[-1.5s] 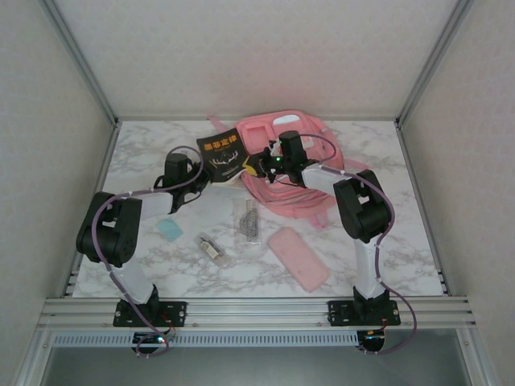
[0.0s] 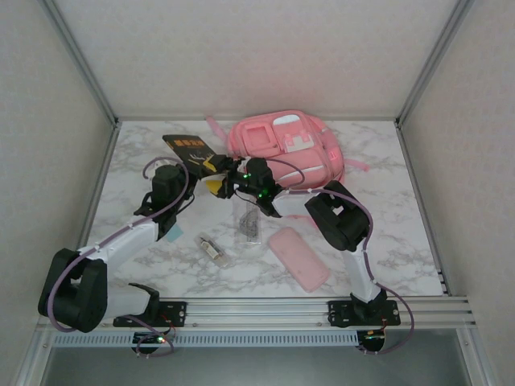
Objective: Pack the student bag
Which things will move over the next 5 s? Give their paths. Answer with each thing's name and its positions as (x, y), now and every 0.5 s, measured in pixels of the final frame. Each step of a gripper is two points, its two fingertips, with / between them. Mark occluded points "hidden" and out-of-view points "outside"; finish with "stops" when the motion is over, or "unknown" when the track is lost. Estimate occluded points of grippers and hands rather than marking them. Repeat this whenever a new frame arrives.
black book with orange title: (194, 155) (245, 145) (296, 135) (389, 175) (382, 176) (375, 177) (368, 182) (364, 185) (362, 184) (319, 169) (293, 161)
left gripper: (192, 164)/(195, 169) (224, 167)/(224, 175) (256, 170)/(253, 182) (308, 210)/(303, 211) (303, 197)/(298, 199) (299, 185)/(294, 187) (300, 189)/(295, 191) (299, 186)/(295, 188) (295, 166)/(291, 169) (296, 158)/(292, 160) (295, 156)/(291, 158)
right gripper: (204, 162)/(207, 184) (251, 155)/(254, 168) (299, 148)/(302, 153) (378, 186)/(381, 191) (376, 191)/(377, 195) (373, 195)/(374, 200) (370, 201)/(371, 206) (367, 204)/(368, 209) (365, 203)/(367, 207) (319, 180)/(320, 185) (289, 165)/(291, 170)

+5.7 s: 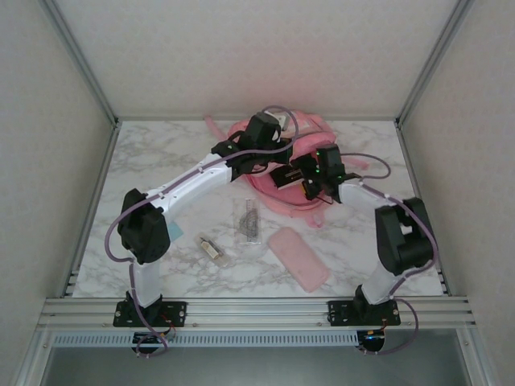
left gripper: (290, 158)/(286, 160) (285, 156)/(280, 165) (252, 151)/(248, 161) (235, 153)/(232, 160) (240, 158)/(238, 163) (245, 158)/(243, 163) (246, 159)/(244, 164) stops
right gripper: (298, 166)/(306, 193) (308, 179)/(325, 203) (310, 191)/(331, 214) (310, 194)/(322, 208) (309, 185)/(317, 195) (306, 174)/(316, 185) (256, 192)/(263, 201) (239, 182)/(243, 187) (231, 177)/(235, 182) (235, 182)/(240, 189) (254, 203)/(257, 212)

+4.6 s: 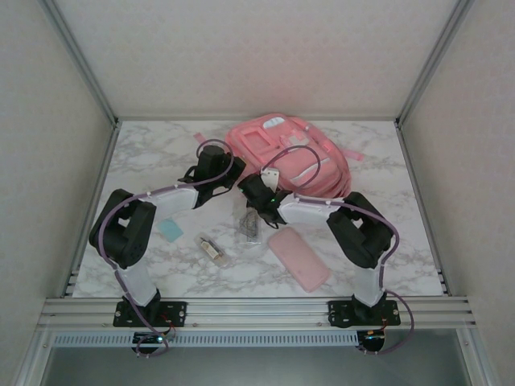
pink backpack: (290, 157) (290, 158) (289, 158) (290, 155) (290, 155) (292, 155) (293, 155) (290, 155) (283, 155) (279, 155) (275, 155)
left gripper: (245, 162)/(242, 167) (244, 162)/(241, 167) (245, 162)/(242, 167) (245, 161)/(243, 166) (247, 160)/(244, 165) (250, 160)/(247, 165) (250, 160)/(248, 165) (247, 150)/(244, 155) (247, 157)/(241, 169) (265, 179)/(257, 193) (256, 180)/(252, 187)
right gripper: (240, 184)/(245, 193) (257, 207)/(261, 216) (248, 198)/(251, 207) (236, 170)/(240, 175) (236, 166)/(240, 171) (251, 182)/(253, 190) (271, 197)/(272, 205) (283, 204)/(285, 212) (275, 203)/(278, 211) (269, 200)/(272, 208) (283, 204)/(286, 209)

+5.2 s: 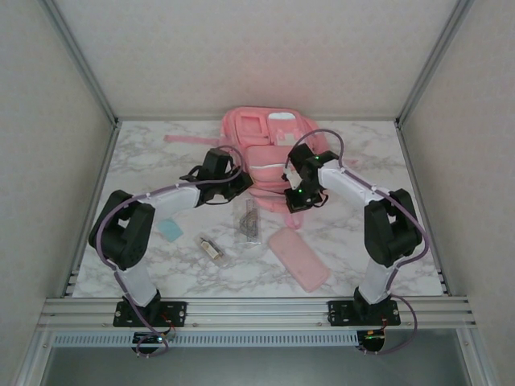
pink backpack: (274, 154) (267, 153) (261, 151) (261, 152) (261, 152) (261, 153) (260, 152) (256, 151) (254, 150) (252, 150) (249, 150)
left gripper: (253, 181)/(250, 185) (241, 174)/(232, 189) (229, 166)/(212, 193) (238, 176)/(227, 195) (248, 186)/(242, 197) (252, 190)/(249, 196) (248, 186)/(245, 191) (227, 181)/(224, 185) (224, 179)/(221, 183) (221, 179)/(218, 183) (218, 179)/(215, 183)
right gripper: (289, 206)/(292, 210) (283, 200)/(286, 204) (277, 195)/(280, 199) (283, 196)/(286, 200) (289, 197)/(292, 201) (292, 194)/(296, 198) (293, 185)/(297, 189) (292, 193)/(296, 197) (300, 173)/(304, 177) (302, 163)/(305, 168) (304, 154)/(307, 160)

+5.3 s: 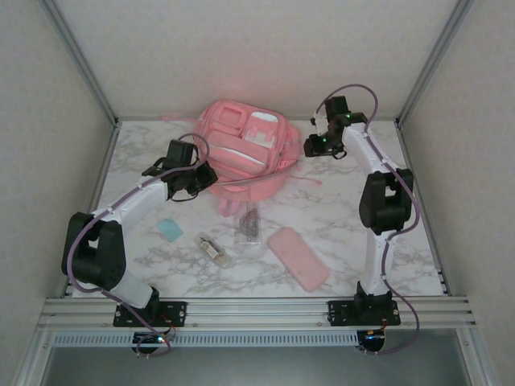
pink backpack: (247, 150) (246, 151) (249, 154) (258, 155) (267, 155) (273, 156) (274, 155) (278, 154) (281, 156) stops
left gripper: (216, 179)/(213, 183) (216, 181)/(212, 185) (214, 182)/(211, 186) (219, 173)/(216, 177) (224, 164)/(221, 168) (228, 158)/(225, 162) (230, 157)/(227, 161) (233, 153)/(229, 160) (236, 147)/(232, 157) (233, 141)/(229, 150) (260, 171)/(256, 182)
right gripper: (306, 148)/(307, 154) (292, 143)/(295, 149) (295, 157)/(298, 162) (295, 168)/(298, 172) (295, 178)/(298, 183) (294, 184)/(296, 189) (291, 182)/(293, 187) (280, 183)/(283, 189) (266, 187)/(277, 194) (282, 183)/(294, 192) (291, 178)/(299, 187)

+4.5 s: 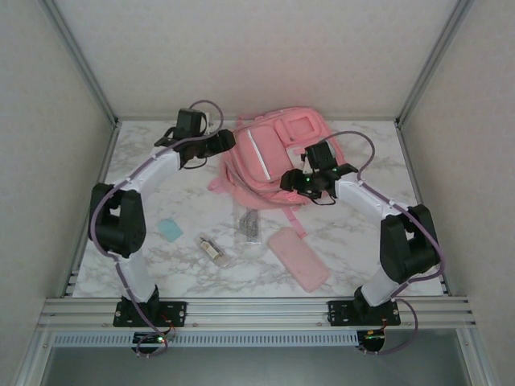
left gripper: (233, 141)/(229, 150) (260, 171)/(256, 182) (274, 191)/(267, 199) (281, 191)/(274, 198) (281, 191)/(274, 196) (280, 191)/(274, 196) (279, 193)/(274, 197) (273, 192)/(268, 195) (268, 190)/(263, 193) stops
right gripper: (282, 183)/(294, 192) (291, 178)/(299, 187) (295, 175)/(300, 183) (300, 168)/(304, 176) (298, 166)/(304, 177) (297, 166)/(303, 177) (297, 167)/(303, 177) (299, 168)/(305, 179) (302, 167)/(309, 180) (300, 166)/(307, 184) (293, 172)/(300, 189)

